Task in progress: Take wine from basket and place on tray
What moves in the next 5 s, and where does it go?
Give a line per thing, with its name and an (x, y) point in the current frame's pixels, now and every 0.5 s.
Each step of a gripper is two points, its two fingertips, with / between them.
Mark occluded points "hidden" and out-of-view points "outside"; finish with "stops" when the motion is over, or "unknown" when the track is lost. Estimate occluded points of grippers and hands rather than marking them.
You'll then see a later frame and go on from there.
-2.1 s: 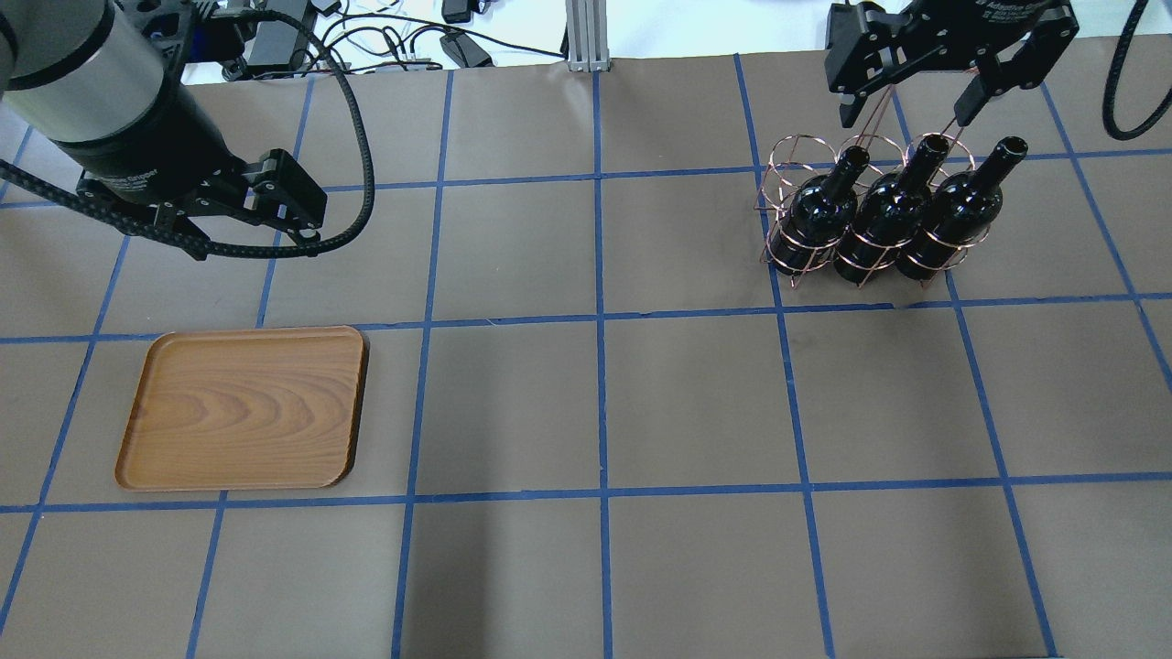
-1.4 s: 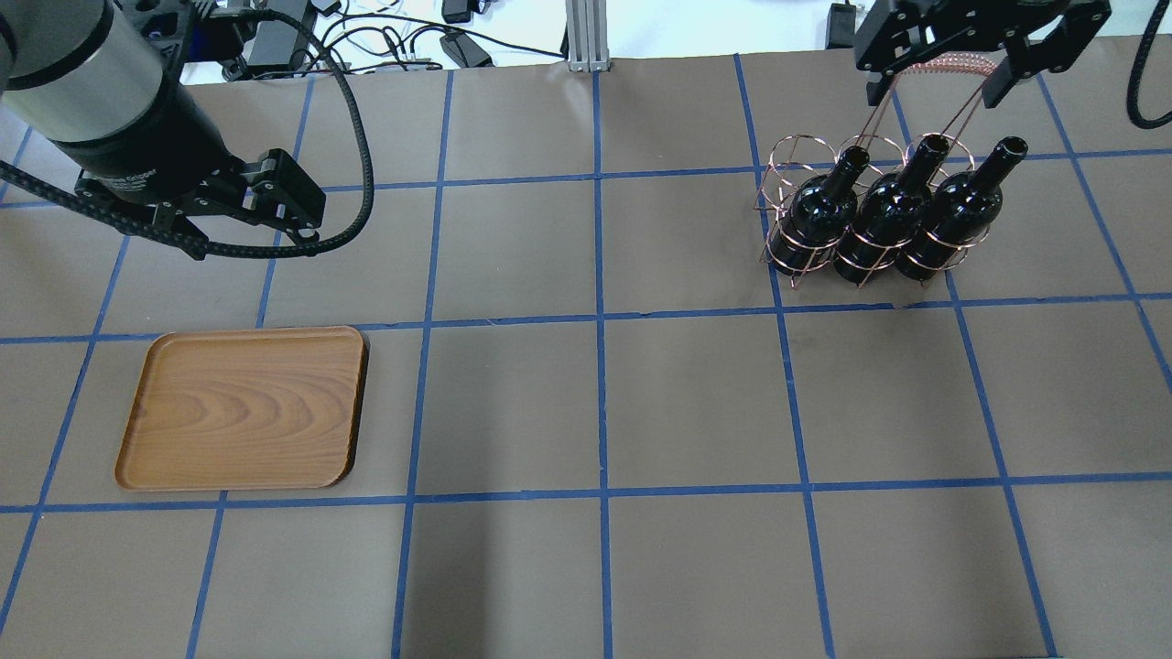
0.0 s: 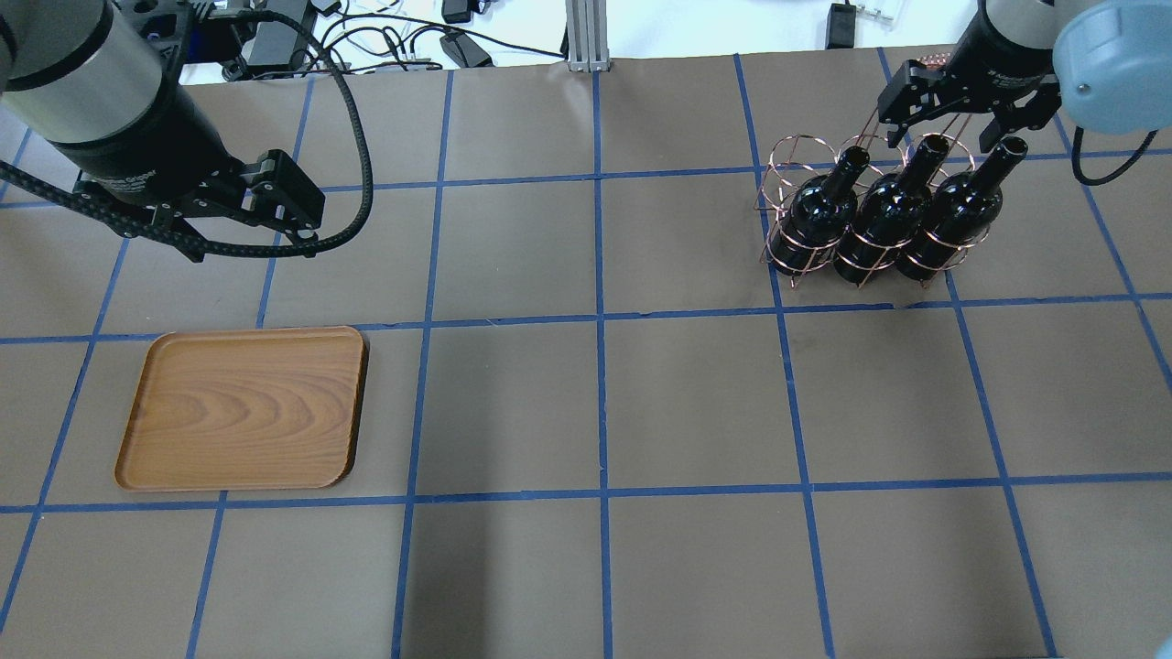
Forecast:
dark wine bottle: (890, 214) (890, 214) (890, 214) (891, 213) (893, 207) (876, 214) (846, 229) (805, 247) (633, 295) (588, 315) (546, 334)
robot's left gripper: (209, 253)/(311, 249) (210, 253)/(311, 250) (213, 253)/(314, 249) (213, 253)/(314, 248) (212, 254)/(313, 249) (213, 253)/(314, 248) (208, 251)/(308, 245) (195, 248)/(296, 240) (151, 244)/(252, 229) (114, 243)/(216, 224) (112, 246)/(214, 227)
robot's right gripper: (896, 140)/(981, 145) (890, 146)/(973, 152) (889, 158)/(961, 163) (898, 168)/(941, 171) (907, 168)/(935, 168) (938, 134)/(970, 135) (989, 111)/(1031, 114) (814, 182)/(855, 190) (625, 238)/(659, 246) (520, 276)/(550, 285) (488, 309)/(516, 317)

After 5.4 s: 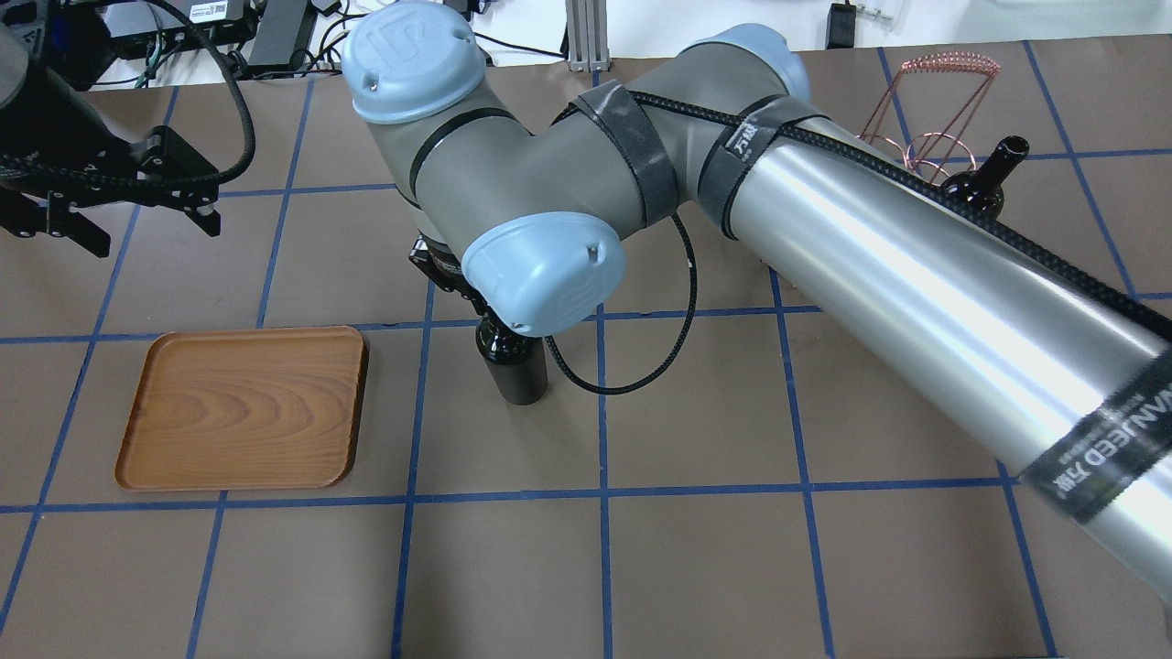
robot's left gripper: (113, 248)/(214, 228) (111, 262)/(213, 242) (113, 267)/(214, 247) (126, 264)/(226, 245) (177, 254)/(277, 242) (303, 240)/(397, 245) (415, 252)/(502, 266) (444, 282)/(525, 298) (471, 298)/(543, 312) (475, 318)/(538, 330) (489, 324)/(524, 331)
robot's right gripper: (490, 310)/(517, 318) (495, 314)/(522, 322) (470, 283)/(522, 299) (485, 237)/(571, 256) (696, 134)/(794, 145) (836, 104)/(942, 112) (849, 102)/(956, 110) (855, 100)/(965, 109) (852, 108)/(961, 117) (855, 110)/(965, 119) (857, 118)/(968, 126)

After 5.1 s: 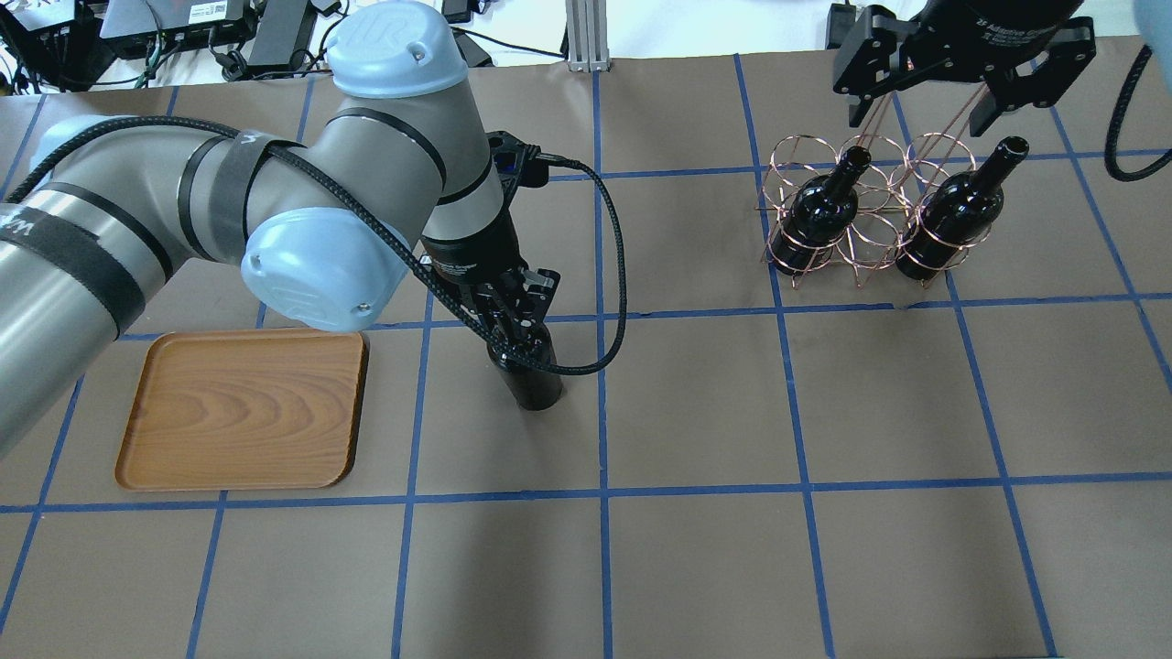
dark wine bottle: (524, 357) (491, 335) (416, 295) (302, 287) (208, 332) (200, 355) (198, 366) (196, 377) stops
robot's left gripper: (493, 324)/(521, 330) (469, 303)/(496, 309) (328, 244)/(357, 253) (202, 245)/(230, 254) (138, 292)/(164, 298) (130, 314)/(155, 319) (135, 328)/(160, 333) (109, 322)/(164, 330) (62, 268)/(152, 267) (171, 225)/(265, 221) (265, 222)/(360, 226)

